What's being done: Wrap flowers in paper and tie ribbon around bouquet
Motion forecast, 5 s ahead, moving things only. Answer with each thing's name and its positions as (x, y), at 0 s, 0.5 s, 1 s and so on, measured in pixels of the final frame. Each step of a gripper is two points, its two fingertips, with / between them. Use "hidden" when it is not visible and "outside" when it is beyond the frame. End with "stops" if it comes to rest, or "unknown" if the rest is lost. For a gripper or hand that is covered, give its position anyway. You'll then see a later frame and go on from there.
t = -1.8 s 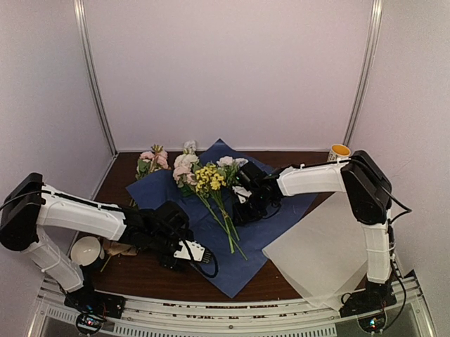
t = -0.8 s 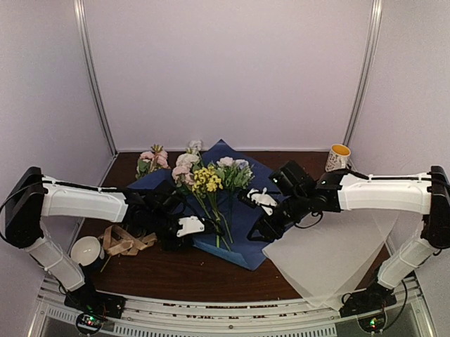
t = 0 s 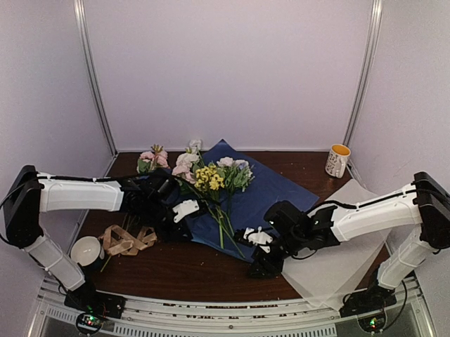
pink flower stem: (189, 183) (190, 183) (190, 183) (191, 183) (196, 181) (199, 178) (200, 177) (199, 177) (198, 178) (193, 183) (193, 183)
white flower stem: (195, 166) (196, 165) (197, 165) (198, 165) (203, 164) stops
robot's left gripper: (191, 238)/(191, 238) (189, 239)/(189, 239) (189, 220)/(193, 234) (183, 195)/(188, 196) (192, 187)/(198, 190) (192, 179)/(202, 186) (183, 194)/(189, 206) (186, 219)/(193, 232) (191, 233)/(191, 233) (185, 238)/(185, 238) (191, 235)/(191, 235)
robot's right gripper: (247, 275)/(252, 259) (243, 255)/(243, 255) (238, 244)/(238, 244) (232, 257)/(232, 257) (228, 252)/(228, 252) (226, 238)/(226, 238) (231, 234)/(231, 234) (228, 234)/(229, 234) (229, 236)/(231, 234) (241, 254)/(243, 252) (240, 248)/(243, 246)

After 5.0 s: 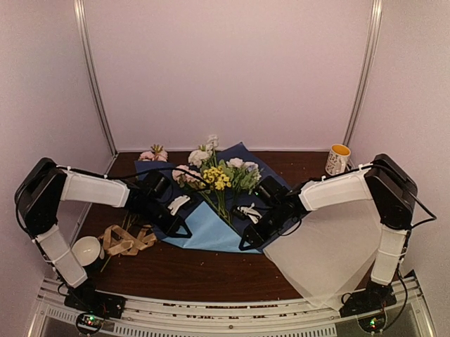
robot's left gripper: (190, 236)/(190, 236) (191, 231)/(195, 236) (179, 241)/(186, 245) (183, 245)/(185, 246) stops
robot's right gripper: (240, 248)/(244, 246) (240, 243)/(240, 243) (249, 243)/(249, 243) (254, 242)/(254, 242) (257, 241)/(258, 241) (264, 234)/(270, 233) (209, 233)/(210, 233) (229, 245)/(229, 245) (269, 245)/(270, 244) (255, 210)/(255, 210) (248, 234)/(248, 234)

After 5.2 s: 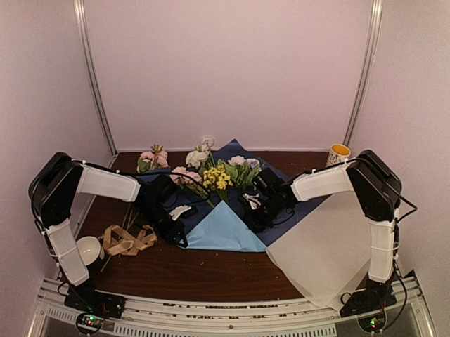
robot's left gripper: (185, 247)/(185, 247) (185, 247)/(185, 247) (185, 247)/(185, 247) (185, 247)/(185, 247) (185, 247)/(185, 247) (185, 247)/(185, 247) (185, 247)/(185, 247) (185, 247)/(185, 247) (183, 244)/(189, 247) (152, 195)/(161, 196) (131, 184)/(141, 179)
robot's right gripper: (240, 233)/(240, 233) (252, 189)/(254, 189) (238, 182)/(239, 182) (213, 184)/(214, 184) (200, 196)/(201, 196) (210, 188)/(211, 189) (203, 171)/(204, 172) (209, 214)/(209, 215) (216, 231)/(216, 231) stops

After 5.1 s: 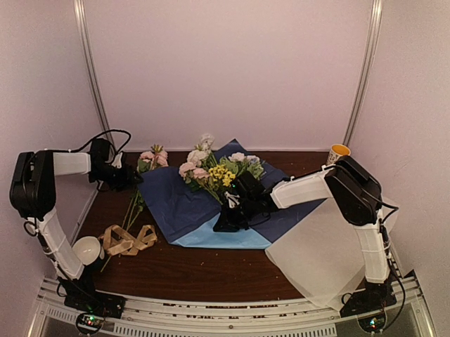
blue wrapping paper: (227, 199) (227, 199) (231, 197) (243, 198) (248, 197) stops
robot's left gripper: (134, 186)/(143, 180) (142, 176)/(142, 176) (172, 160)/(172, 160) (215, 145)/(215, 145) (233, 161)/(233, 161) (236, 170)/(236, 170) (237, 169)/(237, 169) (231, 165)/(238, 166) (225, 169)/(228, 173) (230, 223)/(231, 227) (216, 243)/(216, 248)
robot's right gripper: (215, 230)/(215, 230) (215, 230)/(215, 230) (215, 230)/(215, 230) (215, 230)/(215, 230) (219, 231)/(219, 231) (240, 204)/(245, 207) (223, 190)/(231, 195) (228, 199)/(229, 199) (230, 198)/(230, 198) stops

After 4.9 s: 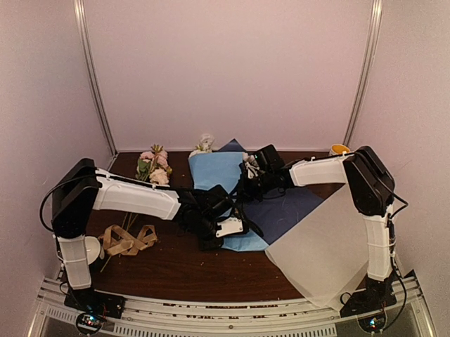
robot's left gripper: (218, 240)/(219, 244) (213, 235)/(216, 249) (213, 221)/(216, 226) (219, 234)/(222, 243) (212, 222)/(215, 226) (217, 238)/(219, 242) (217, 238)/(219, 242) (218, 238)/(220, 243) (223, 210)/(226, 216) (225, 226)/(228, 232) (225, 226)/(228, 232)
robot's right gripper: (231, 197)/(231, 197) (232, 196)/(232, 196) (232, 196)/(232, 196) (232, 196)/(232, 196) (232, 197)/(233, 197) (234, 197)/(236, 198) (231, 211)/(236, 214) (236, 223)/(236, 223) (238, 226)/(238, 226) (249, 211)/(254, 213) (309, 197)/(319, 199)

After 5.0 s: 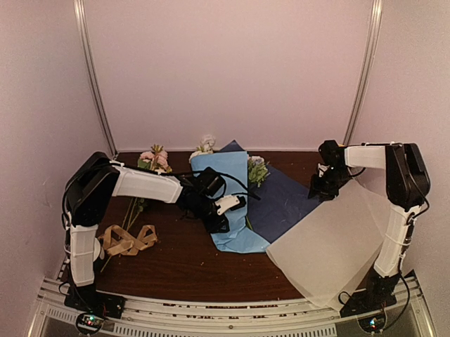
robot's left gripper: (225, 226)/(228, 232) (224, 226)/(227, 232) (222, 226)/(225, 233) (219, 226)/(222, 232) (218, 225)/(221, 231) (221, 215)/(225, 222) (221, 218)/(224, 225) (217, 221)/(221, 228) stops
robot's right gripper: (308, 197)/(318, 200) (309, 208)/(319, 207) (277, 217)/(287, 215) (265, 222)/(273, 221) (261, 241)/(269, 240) (256, 237)/(263, 238) (246, 224)/(248, 224) (233, 227)/(234, 228) (298, 191)/(308, 194) (302, 202)/(313, 203) (286, 210)/(297, 210)

